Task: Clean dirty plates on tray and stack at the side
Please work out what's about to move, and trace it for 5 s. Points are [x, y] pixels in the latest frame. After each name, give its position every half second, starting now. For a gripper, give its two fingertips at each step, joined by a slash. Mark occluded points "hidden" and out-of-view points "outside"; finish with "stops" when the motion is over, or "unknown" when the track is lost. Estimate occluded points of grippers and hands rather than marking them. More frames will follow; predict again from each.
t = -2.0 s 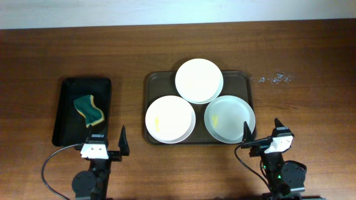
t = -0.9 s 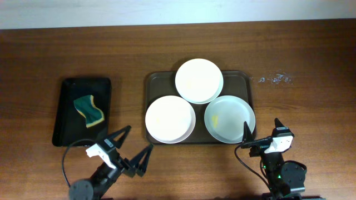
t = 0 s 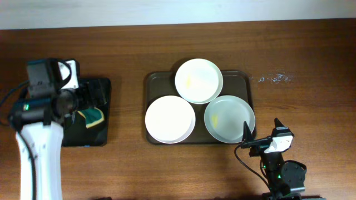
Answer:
green and yellow sponge: [89, 112] [89, 112] [91, 114] [90, 117] [86, 117] [85, 114] [86, 108] [78, 106] [169, 109] [175, 118] [175, 118]
robot's left gripper: [71, 97]/[101, 89] [74, 114]/[93, 98] [77, 117]/[93, 104] [90, 121]/[91, 120] [76, 118]/[85, 111] [69, 98]/[69, 98] [85, 106]/[85, 106] [77, 103]/[77, 103] [170, 102]/[170, 102] [159, 106]/[181, 103] [103, 118]/[134, 109]
robot's right gripper: [246, 123]/[275, 119] [246, 123]/[275, 119] [246, 123]/[275, 119] [246, 123]/[275, 119] [246, 123]/[275, 119] [246, 122]/[275, 119] [246, 123]/[275, 119] [246, 123]/[275, 119] [246, 122]/[275, 119] [246, 123]/[275, 119] [238, 146]/[261, 118]

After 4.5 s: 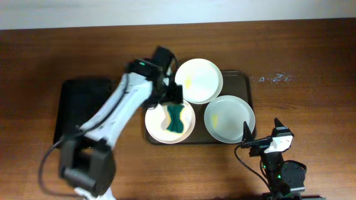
green and yellow sponge: [175, 118] [175, 118] [175, 118] [175, 118] [175, 118] [174, 119] [174, 119] [159, 118] [147, 119] [95, 116] [90, 120]
pale pink plate: [170, 119] [170, 119] [170, 119] [170, 119] [170, 119] [170, 119] [170, 119] [166, 118] [166, 119] [166, 96] [187, 69]
robot's left gripper: [159, 106]/[181, 103] [103, 118]/[134, 109] [108, 115]/[138, 106] [108, 115]/[139, 106] [108, 115]/[139, 106] [152, 118]/[165, 116] [167, 120]/[173, 120] [141, 107]/[141, 107] [142, 118]/[142, 118] [82, 121]/[82, 121] [81, 121]/[81, 121]
robot's right gripper: [246, 123]/[275, 119] [238, 146]/[261, 118] [224, 104]/[237, 102] [191, 117]/[200, 117] [189, 117]/[198, 116] [190, 120]/[193, 119] [190, 119]/[193, 119] [190, 119]/[191, 119] [190, 119]/[190, 119] [190, 85]/[190, 85] [189, 73]/[189, 73]

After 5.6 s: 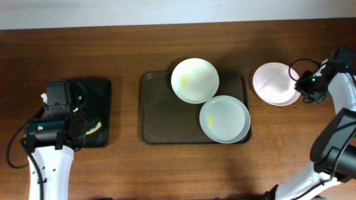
green and yellow sponge: [90, 118] [90, 118] [92, 118] [130, 114] [149, 107] [117, 104] [80, 113] stops
cream white plate: [195, 81] [195, 81] [181, 102] [168, 114] [165, 113] [169, 102] [196, 63] [261, 75] [278, 83] stops
robot's left gripper: [81, 119]/[81, 119] [81, 120]/[81, 120] [82, 119]/[82, 119] [113, 111]/[113, 111] [165, 113]/[165, 113] [95, 97]/[95, 97] [67, 112]/[67, 112] stops
robot's right gripper: [296, 87]/[302, 92] [210, 76]/[227, 77] [197, 91]/[197, 91] [188, 105]/[189, 105] [186, 106]/[187, 106] [195, 93]/[195, 93] [194, 53]/[194, 53] [301, 76]/[301, 77] [261, 90]/[283, 98] [236, 118]/[247, 119] [241, 124]/[249, 125]

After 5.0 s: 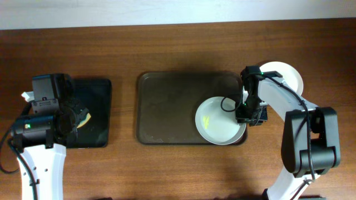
green and yellow sponge: [81, 114] [81, 114] [82, 113] [137, 101] [169, 112] [154, 105] [136, 112] [97, 109] [93, 111] stops
pale blue plate: [221, 121] [219, 121] [200, 121] [190, 118] [179, 113] [177, 116] [184, 112] [193, 92] [207, 77] [263, 77] [278, 83]
robot's left gripper: [69, 113]/[69, 113] [69, 113]/[69, 113] [70, 113]/[70, 113] [130, 102]/[130, 102] [173, 115]/[173, 115] [169, 100]/[169, 100] [116, 98]/[116, 98] [87, 112]/[99, 103] [73, 107]/[94, 88] stops
robot's right gripper: [241, 124]/[249, 125] [239, 122]/[245, 122] [223, 115]/[230, 116] [212, 116]/[214, 116] [202, 116]/[202, 116] [201, 119]/[201, 119] [215, 112]/[215, 112] [216, 86]/[217, 86] [198, 69]/[198, 69] [306, 80]/[306, 81] [301, 94]/[328, 113]

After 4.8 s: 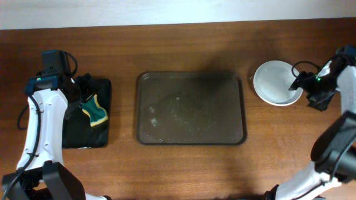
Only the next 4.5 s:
robot's left gripper: [73, 107]/[94, 88] [73, 107]/[94, 88] [73, 107]/[94, 87] [73, 107]/[94, 87] [85, 124]/[113, 117] [87, 128]/[117, 126] stops
robot's right gripper: [291, 88]/[310, 103] [294, 118]/[324, 137] [249, 120]/[278, 117] [252, 121]/[280, 120] stops

